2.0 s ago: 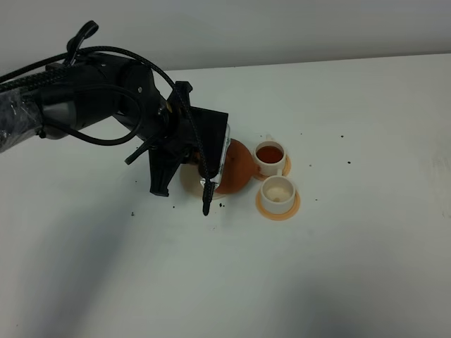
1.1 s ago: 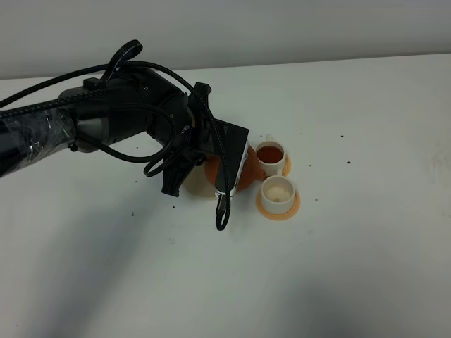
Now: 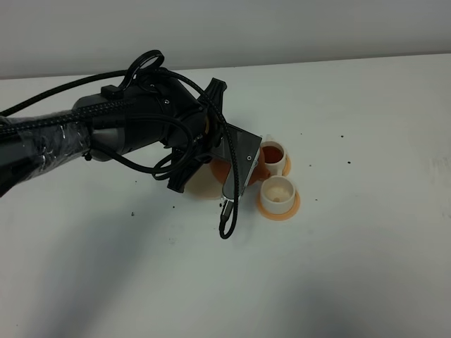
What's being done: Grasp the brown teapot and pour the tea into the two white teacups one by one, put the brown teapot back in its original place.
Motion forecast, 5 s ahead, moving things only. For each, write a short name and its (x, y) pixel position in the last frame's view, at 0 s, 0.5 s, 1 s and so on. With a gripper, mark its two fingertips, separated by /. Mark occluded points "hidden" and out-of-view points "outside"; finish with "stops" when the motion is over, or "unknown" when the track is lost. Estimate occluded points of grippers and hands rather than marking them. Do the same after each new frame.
brown teapot: (237, 158) (240, 156) (242, 154) (243, 153) (241, 149) (245, 147) (250, 144) (252, 141) (254, 139) (256, 137) (257, 137)
black robot gripper: (206, 149)/(211, 141) (209, 145)/(215, 137) (213, 141)/(219, 134) (216, 139)/(222, 131) (215, 134)/(221, 127) (220, 131)/(226, 123) (225, 127)/(232, 120) (229, 125)/(235, 117) (232, 122)/(238, 115) (235, 119)/(242, 112) (237, 118)/(243, 111)

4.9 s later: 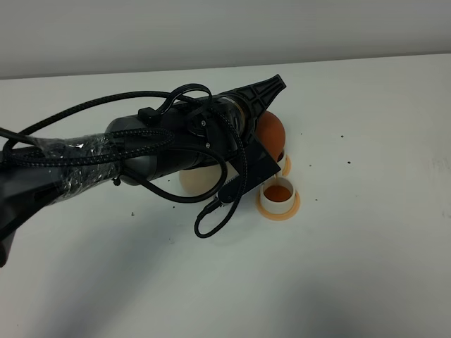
brown teapot: (257, 137) (258, 137) (258, 137) (260, 137) (261, 136) (263, 135) (261, 138) (259, 143) (255, 150) (229, 162) (223, 180)
black robot gripper: (237, 118)/(243, 111) (237, 118)/(244, 111) (239, 117)/(245, 110) (241, 117)/(247, 109) (243, 115)/(250, 108) (245, 113)/(251, 106) (241, 118)/(248, 111) (237, 123)/(243, 116) (230, 133)/(236, 125) (201, 152)/(207, 144) (192, 179)/(195, 170)

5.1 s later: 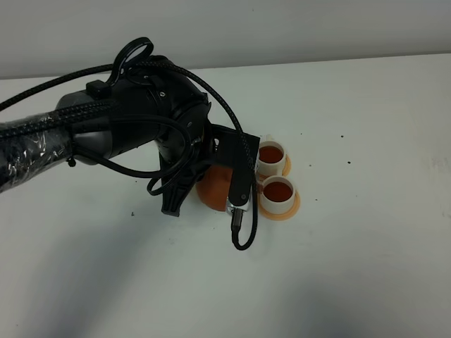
brown teapot: (223, 184) (226, 190) (228, 188) (224, 192) (194, 153) (202, 154) (211, 163) (211, 165) stops
black robot gripper: (191, 183)/(195, 175) (196, 198)/(195, 189) (201, 204)/(197, 195) (198, 209)/(193, 201) (171, 176)/(164, 170) (185, 179)/(178, 174) (196, 187)/(188, 183) (199, 192)/(183, 185) (187, 208)/(164, 198) (144, 250)/(116, 234) outside

